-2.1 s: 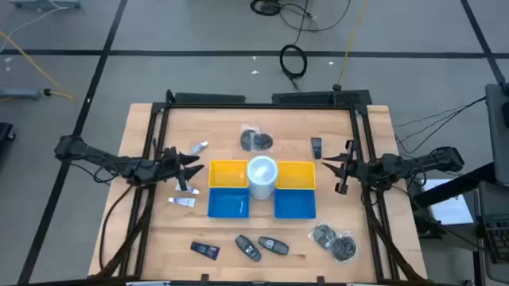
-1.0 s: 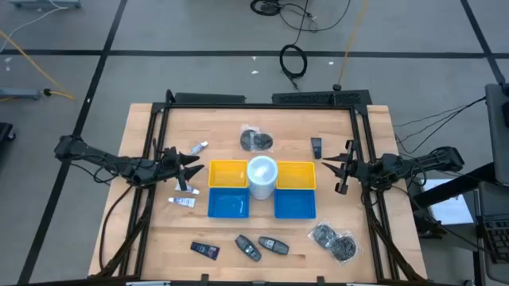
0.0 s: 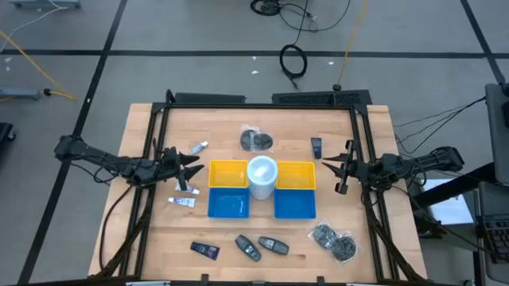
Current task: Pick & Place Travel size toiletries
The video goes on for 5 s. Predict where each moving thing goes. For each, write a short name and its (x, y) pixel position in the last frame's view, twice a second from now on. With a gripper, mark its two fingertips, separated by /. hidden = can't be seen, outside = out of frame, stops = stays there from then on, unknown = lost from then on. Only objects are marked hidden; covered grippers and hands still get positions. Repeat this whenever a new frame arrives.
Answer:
robot's right gripper: (320, 164)/(321, 161) (322, 162)/(322, 159) (325, 163)/(324, 160) (317, 156)/(318, 154) (323, 146)/(329, 142) (316, 148)/(325, 142) (314, 151)/(324, 146) (314, 152)/(325, 149) (311, 156)/(322, 153) (315, 155)/(325, 152) (316, 154)/(324, 151)

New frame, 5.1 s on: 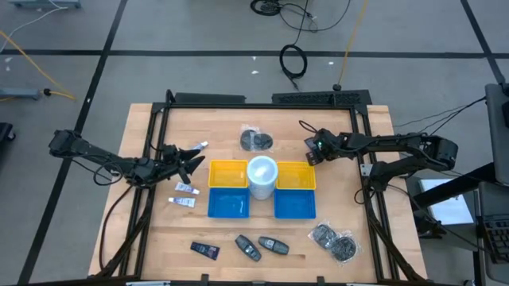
black toiletry tube: (313, 146) (313, 145) (309, 138) (303, 138) (293, 152) (283, 168) (267, 178) (262, 178) (262, 175) (252, 171) (240, 167)
robot's left gripper: (201, 151)/(205, 158) (201, 151)/(205, 158) (201, 150)/(204, 156) (202, 150)/(205, 156) (205, 152)/(208, 158) (217, 157)/(219, 166) (242, 169)/(242, 179) (247, 171)/(248, 180) (254, 170)/(255, 178) (255, 177)/(255, 177) (247, 176)/(247, 176)
robot's right gripper: (317, 154)/(324, 151) (318, 154)/(322, 151) (316, 148)/(320, 145) (305, 147)/(308, 144) (299, 164)/(300, 159) (288, 181)/(289, 175) (273, 183)/(275, 176) (271, 180)/(273, 173) stops

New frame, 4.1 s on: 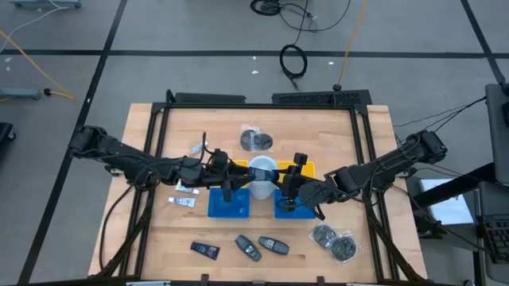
black toiletry tube: (262, 175) (249, 170) (237, 166) (226, 163) (221, 166) (219, 170) (220, 171) (223, 168) (227, 172) stops
robot's left gripper: (254, 171)/(255, 177) (255, 177)/(255, 177) (241, 172)/(241, 172) (215, 162)/(215, 162) (214, 168)/(214, 168) (216, 172)/(216, 172) (216, 171)/(216, 171) (214, 165)/(220, 171) (215, 174)/(221, 182) (212, 221)/(211, 231) (201, 249)/(199, 259)

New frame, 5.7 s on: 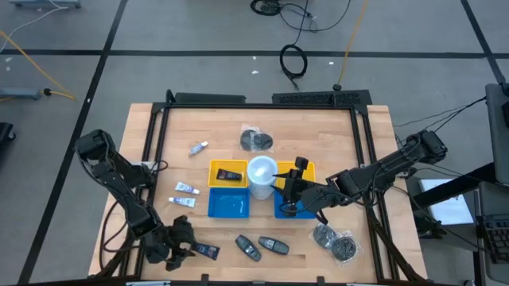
dark navy toiletry tube: (205, 250) (205, 250) (205, 250) (206, 252) (204, 252) (202, 253) (206, 246) (218, 214) (225, 182) (226, 162) (225, 167)
robot's left gripper: (195, 245)/(194, 256) (195, 242)/(193, 252) (196, 242)/(194, 252) (197, 245)/(196, 255) (195, 245)/(193, 255) (195, 249)/(194, 255) (200, 244)/(198, 250) (213, 213)/(213, 219) (222, 178)/(223, 184) (220, 162)/(222, 167) (220, 162)/(222, 166)

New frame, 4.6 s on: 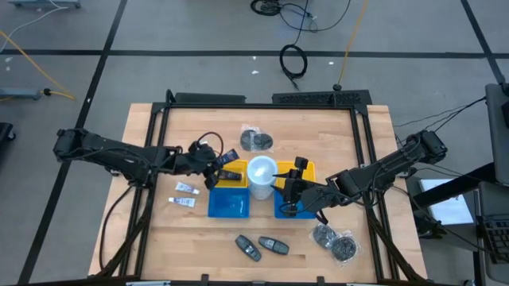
dark navy toiletry tube: (227, 158) (225, 170) (224, 179) stops
robot's left gripper: (220, 161)/(222, 165) (219, 161)/(222, 167) (219, 160)/(223, 168) (200, 151)/(206, 156) (190, 148)/(197, 153) (184, 148)/(191, 153) (183, 151)/(190, 155) (184, 152)/(191, 156) (186, 152)/(193, 156) (189, 154)/(190, 154) (192, 153)/(192, 153)

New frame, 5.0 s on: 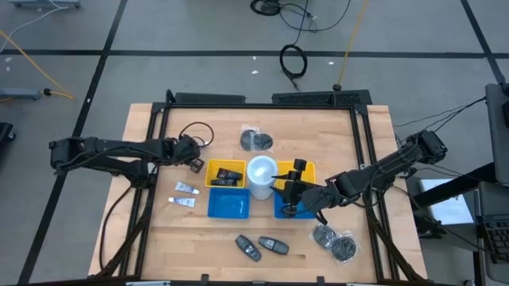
small white toothpaste tube: (198, 148) (213, 159) (229, 171) (244, 183) (250, 185) (249, 188) (249, 188) (249, 188) (250, 189) (258, 195) (267, 202)
robot's left gripper: (192, 153)/(192, 153) (200, 146)/(200, 146) (220, 169)/(220, 169) (235, 184)/(235, 184) (242, 187)/(242, 187) (241, 189)/(241, 189) (241, 189)/(241, 189) (241, 189)/(241, 189) (241, 189)/(241, 189) (241, 189)/(242, 191) (241, 190)/(242, 202)
robot's right gripper: (270, 185)/(272, 177) (269, 185)/(271, 176) (265, 184)/(267, 175) (260, 190)/(262, 180) (259, 195)/(260, 185) (258, 192)/(259, 182) (256, 193)/(257, 183) (252, 190)/(253, 180) (252, 186)/(252, 182) (255, 191)/(255, 187) (269, 207)/(269, 203)

